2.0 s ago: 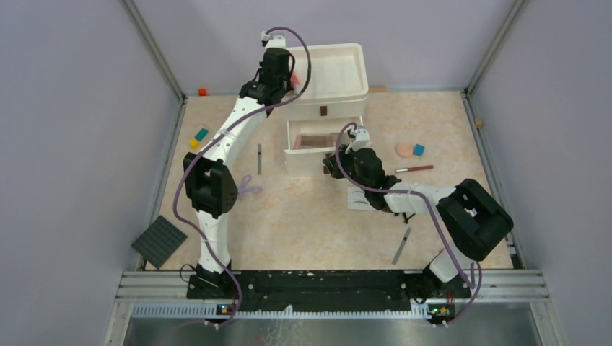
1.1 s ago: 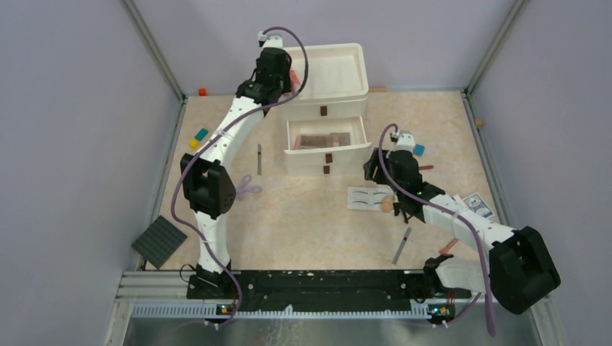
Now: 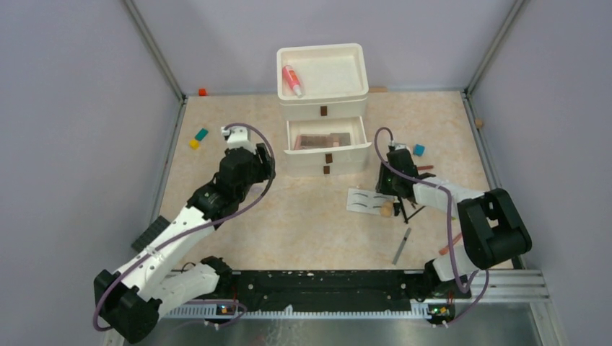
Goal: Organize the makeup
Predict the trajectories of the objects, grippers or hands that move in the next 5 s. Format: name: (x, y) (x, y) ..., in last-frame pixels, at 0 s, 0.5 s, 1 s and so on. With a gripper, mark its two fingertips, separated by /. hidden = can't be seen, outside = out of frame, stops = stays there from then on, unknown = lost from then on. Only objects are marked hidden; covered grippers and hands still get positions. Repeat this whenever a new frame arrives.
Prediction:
white eyebrow stencil card: (369, 202) (363, 212) (357, 222) (355, 228) (357, 228) (359, 229) (361, 230) (358, 232) (353, 233) (347, 235) (340, 234)
tan teardrop makeup sponge: (386, 209) (383, 222) (379, 235) (377, 230) (377, 201) (376, 172) hidden hidden hidden hidden hidden
red lip gloss with silver cap: (414, 169) (414, 169) (414, 169) (414, 169) (415, 169) (416, 168) (417, 170) (418, 175) (419, 181) (421, 187) (423, 193)
robot's left gripper: (255, 162)/(273, 160) (293, 213)/(306, 216) (306, 226)/(319, 230) (305, 223)/(318, 227) (304, 221)/(318, 225) (307, 221)/(321, 226) (330, 244)/(335, 248) (341, 241)/(346, 245) (333, 231)/(340, 234) (314, 234)/(329, 240) (321, 240)/(338, 247)
robot's right gripper: (377, 188)/(383, 189) (363, 212)/(369, 213) (368, 211)/(388, 213) (371, 234)/(387, 236) (376, 232)/(381, 232) (367, 187)/(385, 191) (369, 207)/(374, 207) (368, 222)/(371, 222) (359, 234)/(363, 234) (350, 231)/(362, 232) (342, 230)/(353, 233)

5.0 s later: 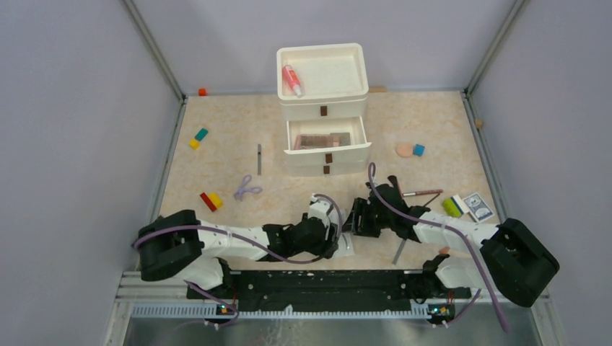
robot's left gripper: (321, 240)/(338, 247) (319, 239)/(336, 243) (320, 239)/(335, 241) (322, 239)/(336, 241) (326, 237)/(340, 239) (330, 234)/(345, 236) (332, 233)/(347, 235) (334, 231)/(349, 235) (335, 231)/(346, 233) stops

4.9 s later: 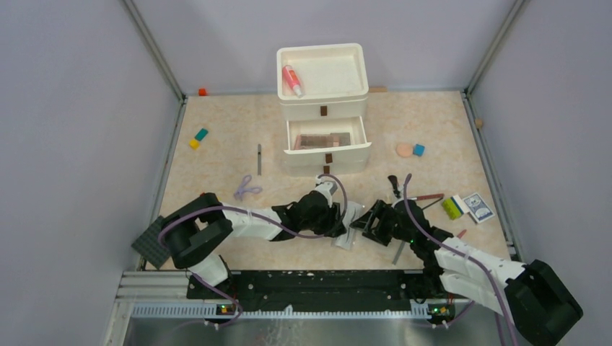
white eyebrow stencil card: (349, 226) (351, 230) (351, 234) (355, 232) (356, 210) (348, 142) (339, 125) (334, 126) (331, 130) (329, 135) (329, 135)
robot's left gripper: (335, 229)/(345, 232) (334, 232)/(343, 235) (335, 234)/(348, 238) (328, 230)/(342, 234) (301, 219)/(320, 223) (275, 202)/(301, 203) (266, 204)/(292, 203) (263, 206)/(289, 205) (263, 206)/(289, 205) (265, 203)/(291, 204) (260, 144)/(289, 142)
robot's right gripper: (352, 224)/(363, 233) (349, 222)/(359, 232) (346, 221)/(353, 229) (359, 227)/(361, 229) (358, 206)/(358, 206) (356, 134)/(356, 135) (343, 122)/(343, 122) (338, 124)/(338, 124) (330, 116)/(334, 133) (339, 114)/(345, 129) (376, 126)/(390, 135)

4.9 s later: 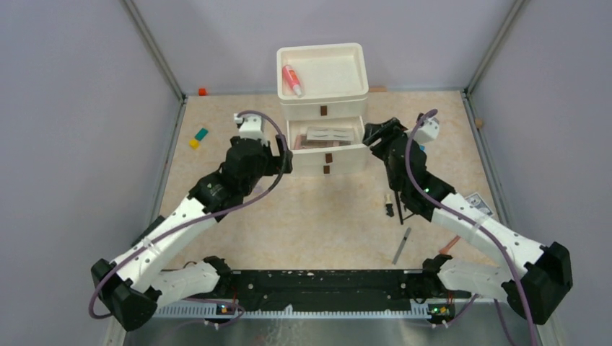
white drawer with brown handle: (327, 141) (327, 141) (327, 141) (327, 141) (324, 142) (321, 144) (322, 144) (323, 138) (320, 127) (319, 122) (319, 120)
robot's left gripper: (262, 154)/(290, 153) (263, 88)/(287, 84) (267, 81)/(287, 80) (267, 82)/(284, 81) (279, 77)/(282, 77) (280, 77)/(282, 77) (277, 83)/(280, 83) stops
robot's right gripper: (369, 124)/(382, 133) (372, 147)/(388, 151) (369, 151)/(385, 154) (366, 161)/(382, 164) (353, 164)/(365, 165) (335, 169)/(345, 169) (327, 163)/(337, 163) (319, 160)/(328, 159) (309, 143)/(319, 142) (307, 134)/(319, 132) (307, 134)/(320, 132)

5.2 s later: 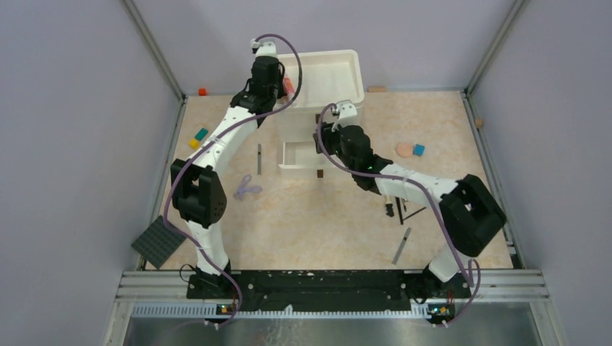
tan teardrop makeup sponge: hidden hidden hidden hidden hidden (362, 151) (362, 152) (366, 152) (370, 150) (338, 165) (310, 168)
robot's left gripper: (275, 86)/(278, 85) (276, 87)/(279, 86) (276, 87)/(279, 87) (279, 85)/(282, 85) (279, 85)/(282, 85) (276, 86)/(288, 86) (261, 93)/(275, 92) (240, 113)/(255, 114) (239, 122)/(254, 122) stops
robot's right gripper: (315, 134)/(328, 131) (333, 160)/(346, 157) (319, 161)/(332, 157) (314, 166)/(325, 161) (320, 165)/(331, 161) (379, 147)/(392, 151) (363, 152)/(376, 157) (362, 149)/(369, 152) (373, 141)/(379, 143) (345, 152)/(357, 155) (381, 143)/(394, 150)

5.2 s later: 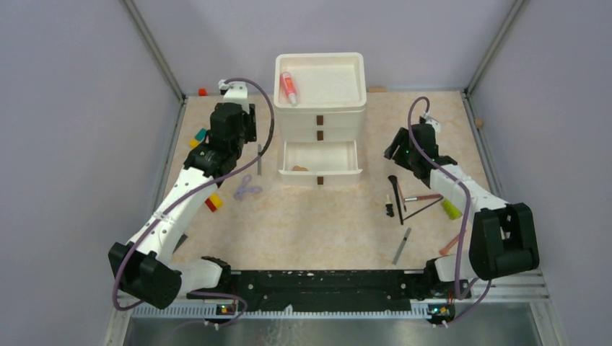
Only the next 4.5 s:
round peach powder puff: hidden hidden (407, 150) (408, 150) (391, 146) (366, 146) (344, 160) (339, 163) stops
robot's right gripper: (387, 151)/(402, 159) (398, 152)/(411, 161) (407, 152)/(417, 161) (410, 152)/(412, 154) (412, 147)/(412, 147) (373, 146)/(374, 147) (345, 149)/(352, 152) (377, 152)/(386, 156) (385, 174)/(394, 177) (388, 174)/(398, 177)

